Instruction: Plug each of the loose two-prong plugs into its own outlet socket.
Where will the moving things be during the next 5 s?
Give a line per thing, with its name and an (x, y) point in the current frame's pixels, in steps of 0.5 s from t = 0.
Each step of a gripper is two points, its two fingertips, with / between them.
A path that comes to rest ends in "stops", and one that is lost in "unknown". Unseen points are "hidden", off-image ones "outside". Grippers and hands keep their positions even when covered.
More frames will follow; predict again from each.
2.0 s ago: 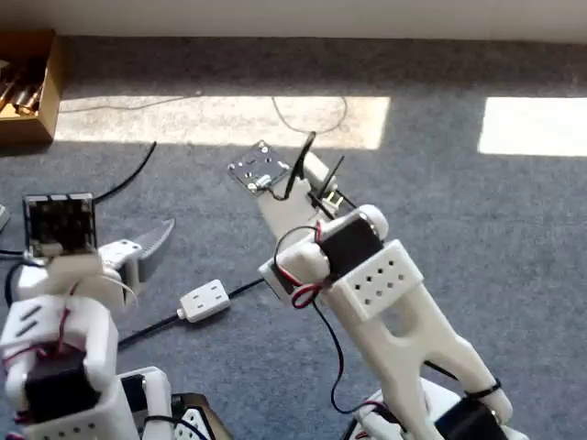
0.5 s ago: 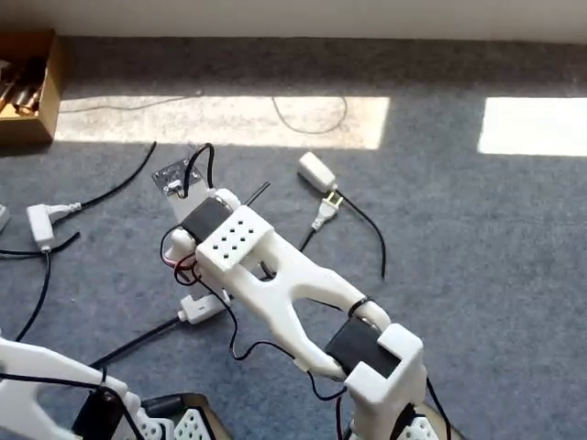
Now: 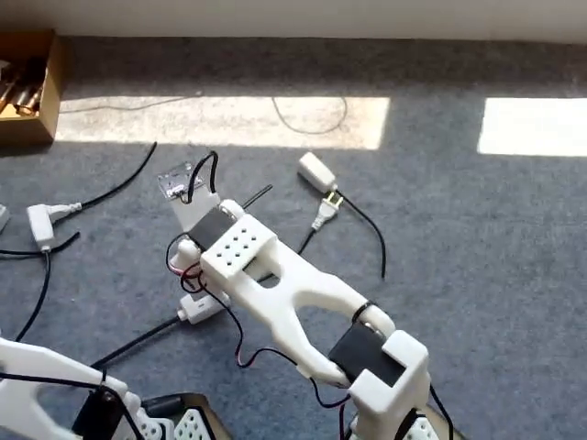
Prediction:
white two-prong plug with black cord: (219, 290) (216, 292) (216, 293) (216, 293) (216, 293) (216, 293) (181, 269) (109, 258) (21, 262) hidden hidden
white outlet socket with black cord: (204, 302) (210, 308) (210, 308) (210, 308) (210, 308) (210, 308) (174, 288) (105, 277) (22, 276) (4, 277) (4, 278)
left gripper: outside outside outside (81, 213)/(156, 226) (180, 307)/(226, 355) (191, 309)/(223, 345) (160, 288)/(182, 310) (94, 276)/(111, 292) (16, 275)/(29, 292) outside outside
right gripper: (210, 295)/(228, 283) (206, 295)/(244, 271) (319, 183)/(412, 139) (415, 284)/(506, 282) (412, 300)/(502, 296) (412, 300)/(502, 296) (412, 299)/(502, 294) (411, 299)/(501, 294) (409, 301)/(498, 295) (407, 302)/(496, 295) (420, 299)/(509, 303)

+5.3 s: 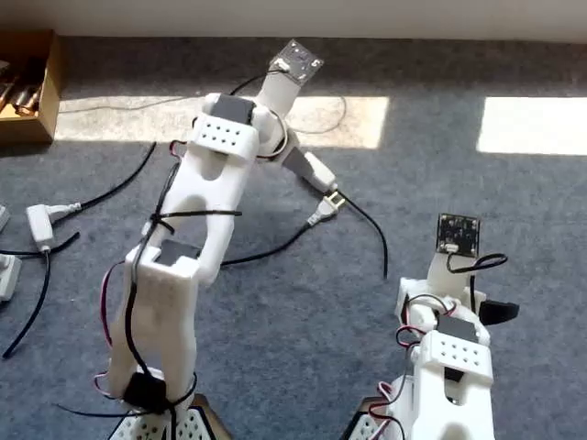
white outlet socket with black cord: (316, 172) (323, 169) (314, 175) (303, 183) (304, 182) (301, 184) (304, 182) (301, 184) (295, 187) (288, 192) (285, 194)
white two-prong plug with black cord: (326, 208) (326, 208) (325, 210) (324, 216) (330, 219) stops
left gripper: (261, 156)/(312, 179) (287, 159)/(311, 166) (285, 169)/(311, 191) (280, 193)/(303, 225) (260, 165)/(299, 192) (274, 183)/(300, 201) (186, 160)/(226, 176) (232, 170)/(264, 186) (231, 168)/(265, 185) (216, 164)/(256, 181) (264, 178)/(293, 194)

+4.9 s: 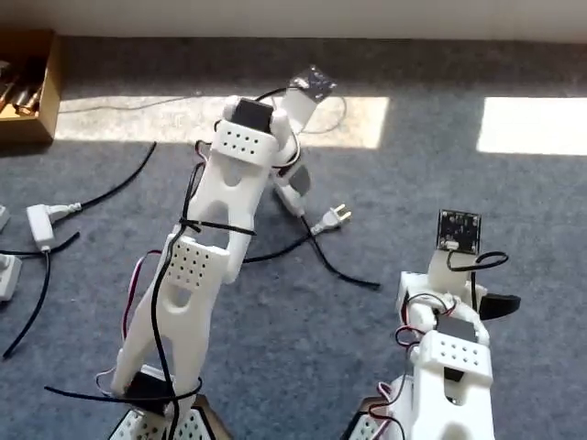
white outlet socket with black cord: (289, 194) (271, 192) (271, 192) (259, 182) (246, 172) (236, 189) (263, 262) (240, 337) (250, 327) stops
left gripper: (273, 178)/(304, 195) (225, 179)/(251, 188) (246, 186)/(304, 189) (239, 183)/(283, 185) (231, 180)/(263, 182) (223, 194)/(243, 206) (248, 256)/(249, 290) (225, 325)/(226, 350) (232, 314)/(234, 346) (234, 249)/(238, 278) (317, 215)/(329, 246)

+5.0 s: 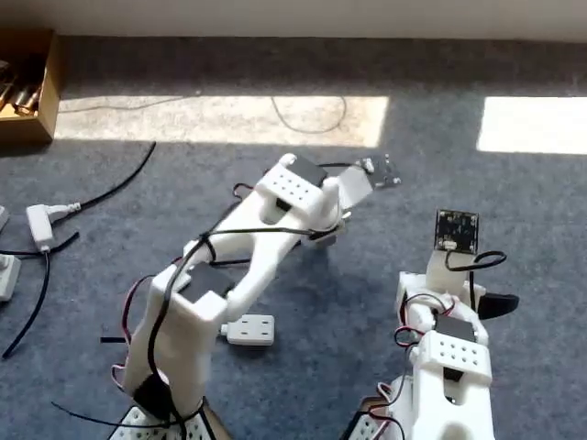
white two-prong plug with black cord: (330, 219) (352, 243) (373, 266) (382, 277) (382, 280) (382, 280) (382, 280) (382, 280) (382, 280) (382, 280) (379, 269)
left gripper: (317, 215)/(329, 246) (343, 236)/(353, 263) (369, 257)/(377, 280) (383, 266)/(392, 289) (388, 267)/(402, 293) (262, 268)/(300, 291) (103, 270)/(171, 286) (42, 300)/(114, 313) (21, 318)/(90, 325) (16, 326)/(85, 333) (17, 323)/(87, 331)
right gripper: (431, 291)/(519, 300) (449, 296)/(535, 315) (466, 301)/(551, 330) (500, 320)/(567, 358) (545, 347)/(583, 396) (486, 316)/(526, 334) (401, 269)/(450, 247) (376, 288)/(393, 245) (376, 299)/(376, 260) (382, 294)/(381, 263) (376, 279)/(378, 261)

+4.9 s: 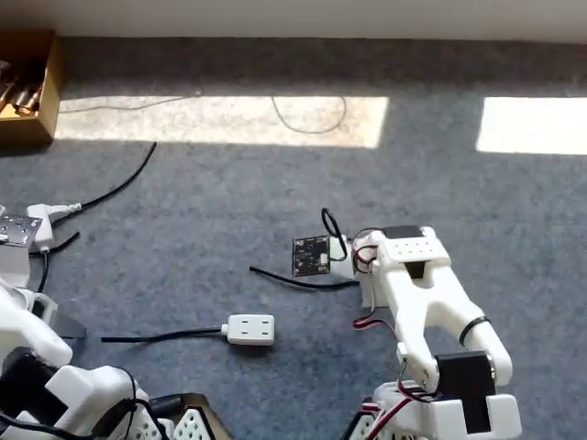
white two-prong plug with black cord: (382, 280) (365, 221) (342, 196) (309, 220) (276, 244) (257, 257) (252, 253) (239, 264) (265, 269) stops
left gripper: (16, 327)/(85, 335) (25, 307)/(96, 315) (50, 293)/(123, 303) (98, 286)/(175, 301) (147, 280)/(228, 300) (176, 273)/(258, 294) (176, 273)/(259, 295) (176, 269)/(250, 290) (174, 266)/(260, 285) (166, 260)/(253, 275) (161, 258)/(248, 270)
right gripper: (380, 291)/(380, 272) (360, 232)/(371, 217) (333, 203)/(352, 191) (298, 221)/(318, 209) (262, 239)/(283, 227) (240, 248)/(262, 236) (234, 245)/(256, 233) (221, 258)/(243, 246) (249, 262)/(271, 250) (251, 269)/(271, 258) (258, 279)/(275, 262)

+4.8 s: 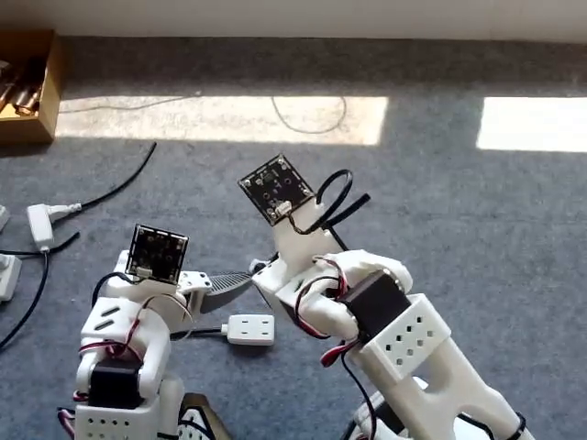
white two-prong plug with black cord: (263, 269) (270, 274) (275, 281) (264, 301) (255, 315) (262, 316) (270, 317) (263, 318) (258, 313) (263, 304) (262, 320)
left gripper: (166, 260)/(253, 275) (154, 255)/(243, 265) (131, 251)/(220, 249) (100, 245)/(186, 232) (75, 235)/(156, 215) (51, 228)/(129, 199) (42, 225)/(120, 195) (42, 225)/(120, 195) (43, 225)/(121, 195) (41, 224)/(119, 193) (36, 219)/(114, 186)
right gripper: (254, 276)/(272, 259) (262, 283)/(278, 265) (269, 290)/(284, 273) (257, 307)/(275, 294) (247, 319)/(267, 310) (253, 320)/(273, 312) (260, 320)/(281, 313) (253, 322)/(274, 314) (249, 317)/(269, 310) (254, 309)/(275, 303) (256, 324)/(277, 316)

